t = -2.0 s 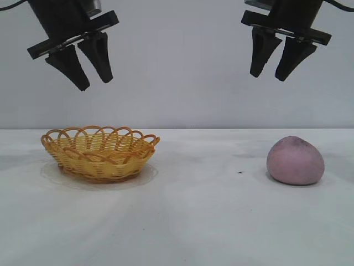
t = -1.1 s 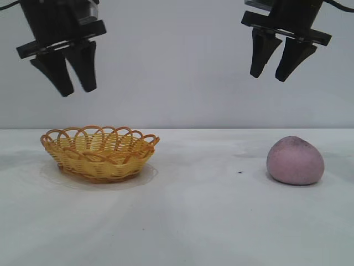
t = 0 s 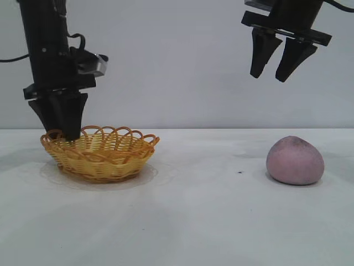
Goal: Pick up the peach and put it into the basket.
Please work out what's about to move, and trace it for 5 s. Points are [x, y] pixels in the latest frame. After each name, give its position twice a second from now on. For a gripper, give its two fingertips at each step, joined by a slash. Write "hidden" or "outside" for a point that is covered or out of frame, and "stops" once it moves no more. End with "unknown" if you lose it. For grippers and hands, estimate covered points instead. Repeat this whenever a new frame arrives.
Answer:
yellow wicker basket: [100, 154] [109, 151] [126, 137] [144, 134] [159, 151] [165, 158] stops
left gripper: [57, 140]/[72, 139] [63, 143]/[72, 143] [69, 124]/[78, 119] [78, 130]/[88, 123] [93, 150]/[103, 144] [89, 152]/[106, 144] [56, 124]/[88, 119] [13, 105]/[47, 102] outside outside outside
right gripper: [254, 76]/[280, 80] [254, 76]/[280, 80] [255, 76]/[281, 80] [255, 76]/[281, 80] [255, 76]/[281, 80] [255, 76]/[281, 80] [255, 76]/[281, 80] [255, 76]/[281, 80] [255, 76]/[281, 80] [256, 77]/[282, 81] [260, 80]/[287, 84]

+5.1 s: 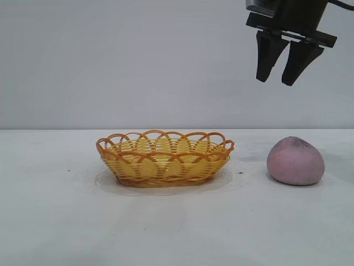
pink peach: [295, 161] [295, 161] [295, 161] [295, 161] [295, 161] [295, 161] [295, 161] [296, 159] [299, 150] [288, 116] [247, 110]
right gripper: [261, 80]/[288, 84] [263, 80]/[290, 85] [270, 67]/[296, 71] [278, 50]/[304, 55] [283, 64]/[311, 69] [287, 91]/[319, 97] [288, 116]/[321, 120] [281, 132]/[310, 134] [291, 130]/[310, 129] [286, 100]/[297, 98] [245, 95]/[255, 93]

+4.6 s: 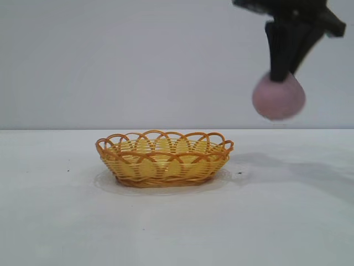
pink peach: [279, 96] [239, 114] [198, 131] [173, 148] stops
right gripper: [278, 80]/[288, 78] [237, 99]/[247, 97] [196, 118]/[207, 116] [166, 126]/[188, 129] [218, 103]/[241, 105] [276, 80]/[301, 80] [336, 69]/[344, 70] outside outside outside outside

